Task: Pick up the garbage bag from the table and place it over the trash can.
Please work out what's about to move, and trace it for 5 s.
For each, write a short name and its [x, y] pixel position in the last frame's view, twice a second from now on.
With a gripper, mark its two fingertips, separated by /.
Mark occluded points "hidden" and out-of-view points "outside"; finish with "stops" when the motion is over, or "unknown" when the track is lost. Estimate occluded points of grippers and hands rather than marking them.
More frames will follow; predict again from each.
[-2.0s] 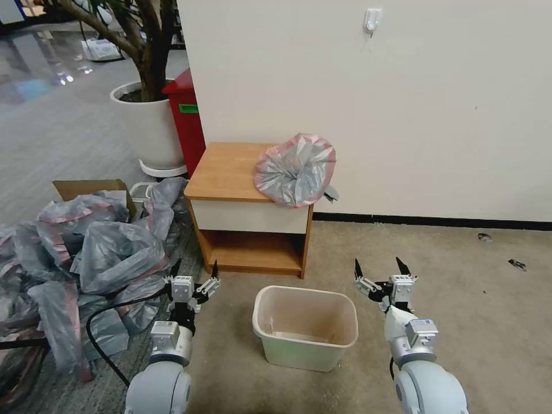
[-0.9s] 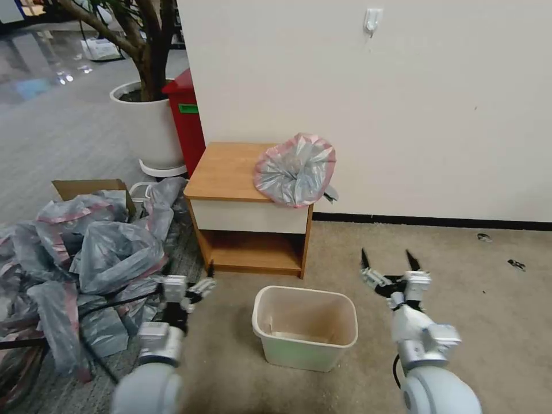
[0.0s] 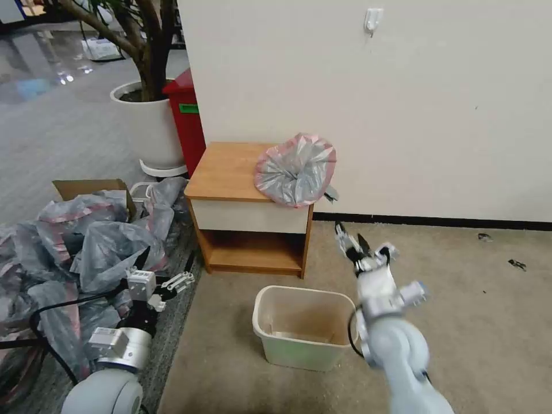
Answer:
gray garbage bag with pink rim: [296, 171] [296, 171] [296, 171] [295, 171] [292, 172] [289, 173] [282, 180] [272, 234] [266, 280] [264, 300] [267, 308]
robot's left gripper: [150, 249]/[193, 253] [140, 253]/[184, 256] [129, 261]/[174, 261] [127, 263]/[172, 264] [128, 264]/[173, 264] [130, 266]/[174, 265] [132, 265]/[176, 265] [134, 265]/[178, 265] [135, 267]/[178, 267] [136, 267]/[179, 266] [142, 267]/[184, 268]
robot's right gripper: [357, 235]/[337, 218] [340, 215]/[334, 192] [336, 211]/[331, 188] [334, 204]/[329, 183] [330, 197]/[328, 190] [329, 191]/[329, 191] [333, 190]/[333, 190] [316, 215]/[316, 215] [320, 294]/[320, 294] [318, 304]/[317, 304] [328, 313]/[316, 306]

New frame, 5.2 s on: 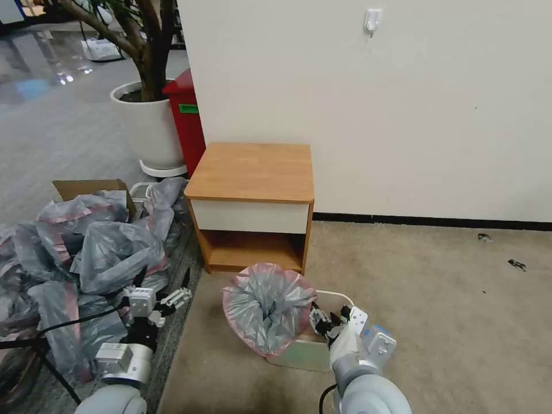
gray garbage bag with pink rim: [269, 309] [270, 309] [271, 309] [272, 309] [275, 308] [279, 307] [278, 308] [272, 311] [262, 309] [254, 299] [253, 295]
cream plastic trash can: [305, 327] [305, 327] [305, 327] [305, 327] [305, 327] [305, 327] [302, 327] [294, 327] [283, 321] [282, 312] [285, 310]
robot's left gripper: [149, 269]/[191, 271] [217, 247]/[248, 266] [249, 271]/[277, 274] [238, 288]/[268, 291] [243, 290]/[272, 294] [252, 300]/[279, 305] [253, 306]/[268, 308] [258, 306]/[260, 306] [242, 294]/[244, 294] [234, 282]/[236, 282] [237, 280]/[239, 280]
robot's right gripper: [331, 314]/[313, 304] [353, 302]/[321, 283] [367, 295]/[335, 274] [390, 296]/[356, 272] [395, 300]/[360, 275] [400, 301]/[365, 275] [403, 301]/[367, 275] [403, 300]/[367, 274] [374, 279]/[337, 264] [306, 295]/[270, 305] [294, 295]/[260, 307]

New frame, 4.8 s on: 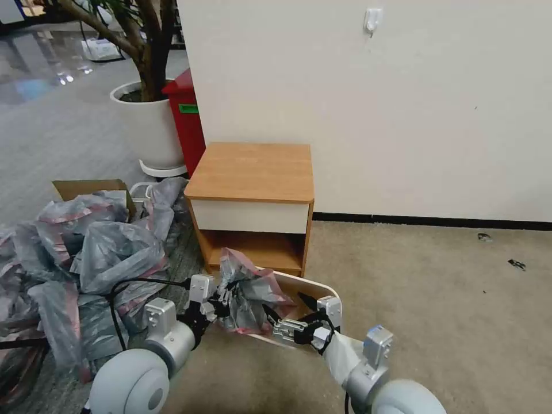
gray garbage bag with pink rim: [253, 294] [254, 296] [255, 294] [261, 291] [267, 287] [269, 282] [275, 286] [277, 291] [273, 289] [264, 279] [267, 273]
cream plastic trash can: [284, 309] [287, 311] [285, 310] [282, 313] [280, 316] [276, 310] [279, 316] [280, 322] [275, 317] [265, 300] [268, 292]
robot's left gripper: [236, 279]/[238, 280] [239, 282]/[240, 282] [236, 279]/[238, 279] [233, 279]/[235, 279] [236, 283]/[237, 283] [228, 276]/[230, 276] [231, 278]/[232, 278] [232, 283]/[234, 284] [229, 281]/[230, 282] [220, 274]/[222, 275] [224, 268]/[225, 268]
robot's right gripper: [298, 295]/[264, 306] [289, 294]/[262, 304] [278, 297]/[270, 299] [271, 294]/[271, 294] [292, 257]/[291, 257] [320, 260]/[320, 260] [339, 262]/[325, 270] [362, 259]/[331, 268] [363, 270]/[331, 275] [344, 276]/[310, 281] [310, 295]/[278, 295]

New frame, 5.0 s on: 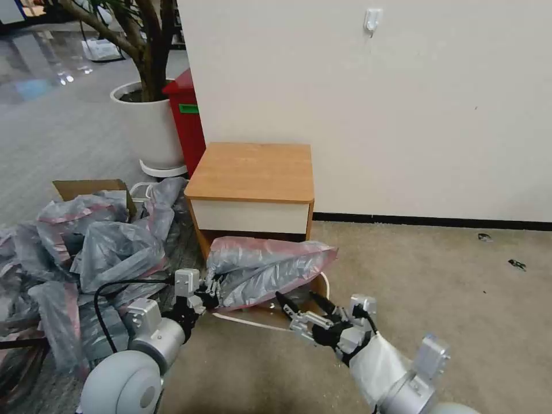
gray garbage bag with pink rim: [267, 273] [276, 272] [280, 276] [280, 278] [277, 280] [274, 282] [272, 284] [267, 287] [268, 294] [271, 302] [275, 311]
cream plastic trash can: [268, 292] [279, 291] [281, 296] [282, 297] [278, 294] [275, 288] [276, 284] [277, 277] [276, 281] [277, 288] [281, 295]
robot's left gripper: [224, 268]/[225, 268] [232, 267]/[234, 267] [234, 271]/[235, 271] [234, 273]/[236, 273] [232, 271]/[233, 272] [227, 265]/[228, 265] [223, 263]/[225, 263] [225, 263]/[226, 263] [227, 270]/[228, 270] [226, 290]/[228, 289] [229, 289]/[231, 289]
robot's right gripper: [310, 295]/[278, 295] [298, 303]/[267, 300] [292, 296]/[267, 293] [281, 291]/[273, 290] [274, 293]/[273, 293] [266, 311]/[266, 311] [268, 330]/[268, 330] [285, 328]/[285, 328] [297, 325]/[297, 325] [300, 331]/[300, 331] [305, 342]/[305, 342]

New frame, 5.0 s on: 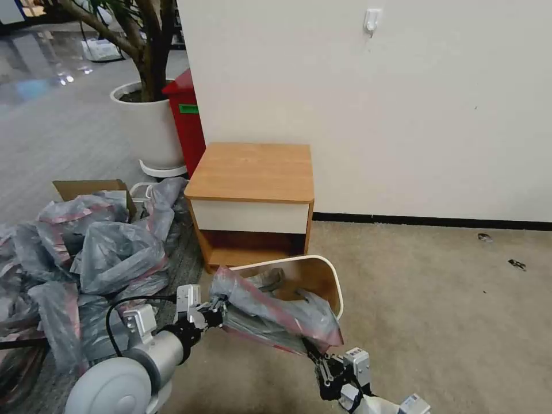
gray garbage bag with pink rim: [275, 311] [271, 324] [272, 327] [268, 323] [264, 321] [265, 322] [267, 323] [268, 324] [269, 326] [277, 308] [284, 299]
cream plastic trash can: [281, 295] [275, 298] [274, 300] [269, 298] [265, 297] [266, 298] [268, 299] [270, 300] [272, 302] [277, 306] [281, 310]
robot's right gripper: [305, 342]/[305, 342] [316, 339]/[301, 346] [360, 323]/[326, 338] [408, 261]/[363, 266] [326, 296]/[290, 337] [316, 289]/[284, 342] [318, 285]/[291, 329] [306, 297]/[294, 316] [301, 308]/[301, 309] [321, 281]/[320, 281] [337, 272]/[337, 272]

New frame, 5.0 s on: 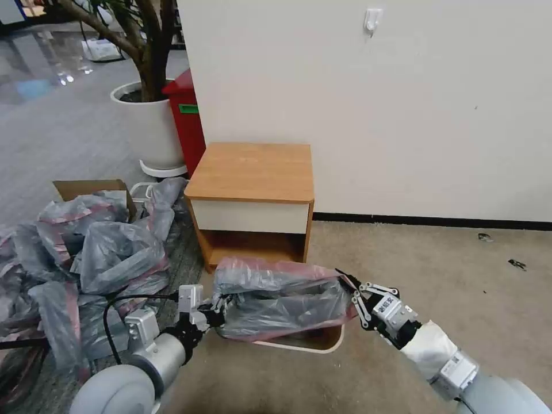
gray garbage bag with pink rim: [284, 299] [286, 294] [281, 292] [284, 291] [287, 287] [289, 289] [278, 285] [267, 298] [271, 306] [283, 311] [287, 315]
cream plastic trash can: [281, 310] [285, 308] [280, 291] [282, 286] [287, 287] [289, 289] [277, 285] [267, 297] [271, 306] [283, 311] [287, 315]
robot's left gripper: [233, 289]/[234, 288] [238, 280]/[239, 280] [229, 268]/[230, 268] [233, 272]/[234, 272] [237, 276]/[238, 275] [237, 276]/[238, 275] [225, 280]/[226, 279] [218, 285]/[220, 285] [223, 277]/[224, 277] [240, 276]/[242, 277] [245, 279]/[246, 279]
robot's right gripper: [337, 272]/[337, 272] [341, 282]/[341, 282] [339, 296]/[338, 296] [347, 291]/[347, 291] [355, 295]/[355, 296] [358, 296]/[358, 296] [361, 289]/[343, 301] [408, 245]/[360, 263] [328, 248]/[308, 271] [305, 298]/[305, 299] [296, 304]/[296, 304]

